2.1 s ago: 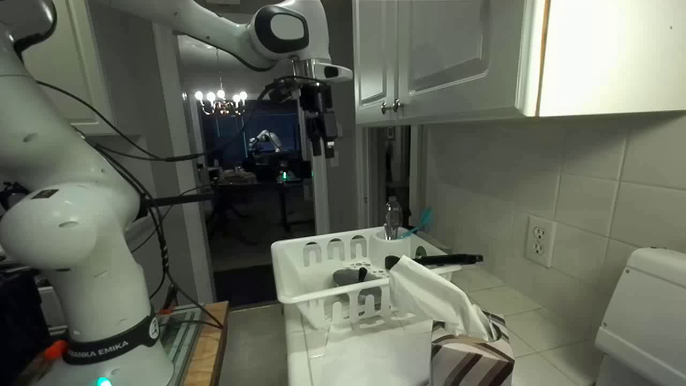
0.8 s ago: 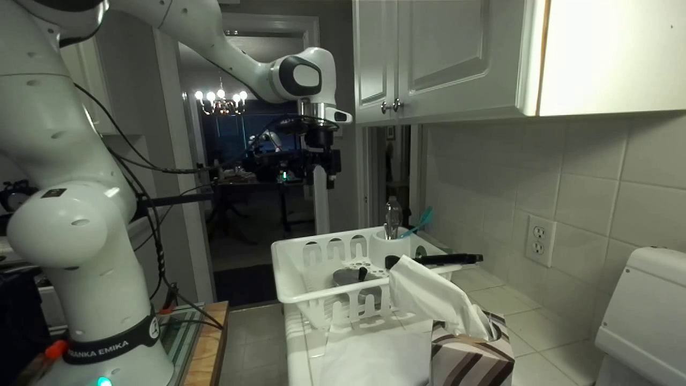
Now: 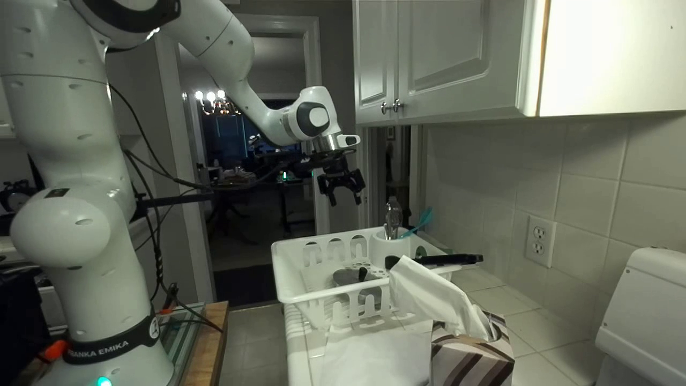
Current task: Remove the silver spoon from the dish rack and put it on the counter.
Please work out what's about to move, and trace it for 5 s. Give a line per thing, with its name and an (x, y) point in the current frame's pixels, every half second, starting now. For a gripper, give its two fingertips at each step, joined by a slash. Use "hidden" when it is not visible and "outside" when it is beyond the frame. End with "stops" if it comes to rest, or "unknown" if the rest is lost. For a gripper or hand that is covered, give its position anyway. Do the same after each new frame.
gripper: (359, 203)/(336, 205) (371, 202)/(348, 207) (376, 204)/(354, 208) (380, 205)/(359, 209) (388, 208)/(368, 211) (394, 209)/(376, 212) (395, 212)/(383, 214) (396, 214)/(386, 216) (400, 212)/(383, 215) (404, 214)/(386, 217) (404, 214)/(389, 217)

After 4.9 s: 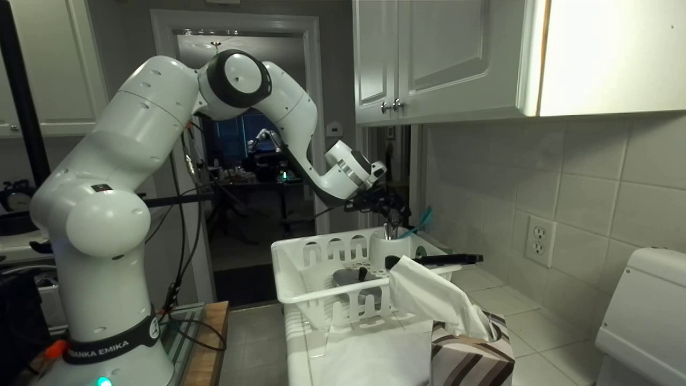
silver spoon: (392, 233) (392, 233) (391, 233) (390, 232) (392, 228) (392, 227) (391, 227) (390, 216) (387, 208) (380, 204) (371, 218)
gripper: (404, 214)/(389, 217) (402, 215)/(393, 216) (399, 216)/(397, 216) (399, 214)/(397, 214) (397, 208)/(396, 208) (397, 206)/(396, 206) (396, 208)/(394, 208) (391, 194)/(390, 194) (389, 186)/(387, 186) (378, 182)/(376, 182) (371, 179)/(369, 180)

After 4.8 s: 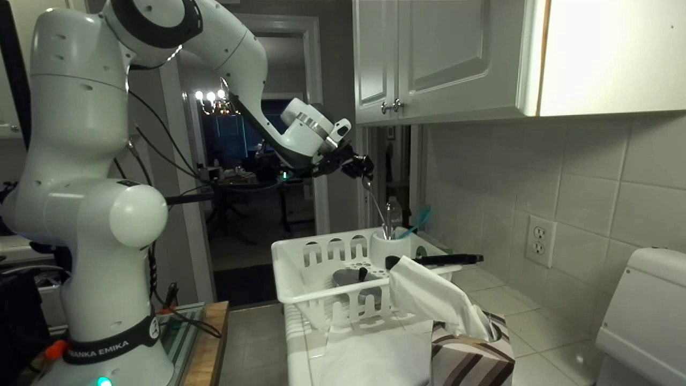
silver spoon: (375, 200) (365, 244) (356, 268) stops
gripper: (373, 178)/(371, 179) (370, 182)/(368, 183) (370, 186)/(368, 187) (370, 189)/(369, 189) (368, 191)/(365, 191) (364, 210)/(352, 210) (369, 238)/(353, 231) (369, 253)/(355, 243) (369, 261)/(359, 249) (371, 269)/(363, 256) (370, 272)/(364, 262)

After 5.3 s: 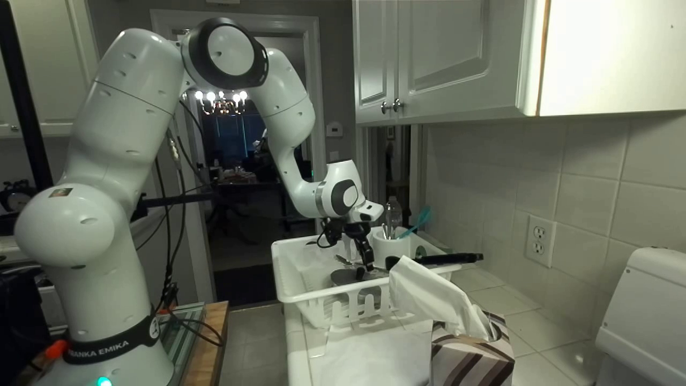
silver spoon: (362, 266) (365, 267) (366, 267) (366, 267) (369, 266) (371, 265) (372, 265) (370, 262) (359, 259) (354, 260) (353, 237)
gripper: (371, 270)/(367, 264) (370, 263)/(370, 263) (372, 266)/(367, 260) (373, 269)/(369, 264) (376, 269)/(375, 267) (375, 266)/(374, 265) (377, 268)/(376, 268) (376, 264)/(376, 263) (366, 260)/(366, 259) (358, 264)/(358, 264) (359, 241)/(359, 241)

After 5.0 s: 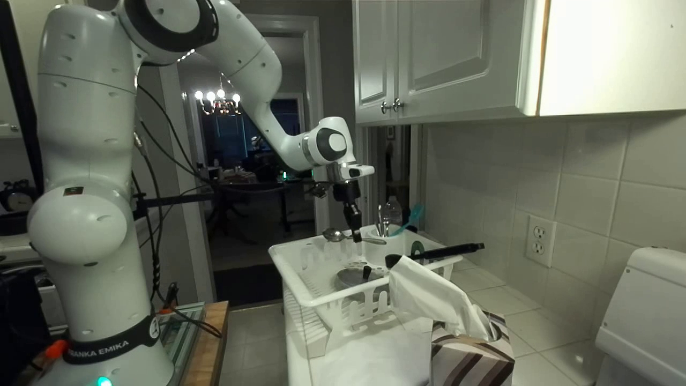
silver spoon: (353, 237) (341, 232) (334, 240) (341, 249) (348, 258) (355, 266) (363, 271) (371, 281) (382, 305) (386, 320) (377, 335)
gripper: (359, 241)/(359, 241) (350, 235)/(349, 235) (343, 243)/(342, 243) (359, 245)/(358, 245) (367, 257)/(366, 258) (365, 269)/(364, 270) (366, 270)/(365, 270) (385, 283)/(384, 283) (395, 308)/(393, 307) (397, 323)/(396, 322) (388, 339)/(387, 338)

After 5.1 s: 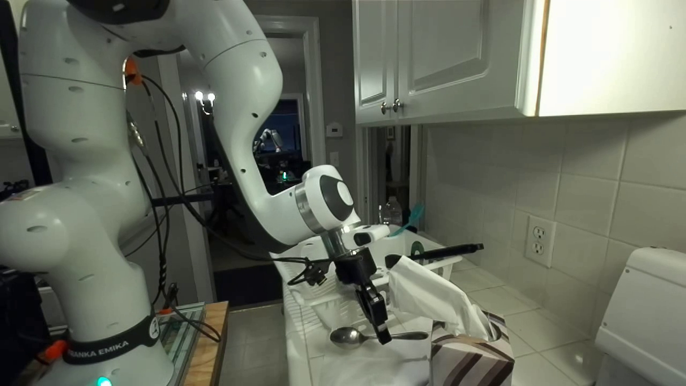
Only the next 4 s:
silver spoon: (376, 337) (374, 343) (372, 354) (372, 378) stops
gripper: (387, 340)/(386, 339) (385, 347)/(384, 346) (380, 357)/(380, 356) (380, 364)/(376, 357) (386, 363)/(379, 348) (393, 354)/(385, 338) (400, 333)/(387, 318) (383, 310)/(371, 291) (356, 265)/(350, 251)

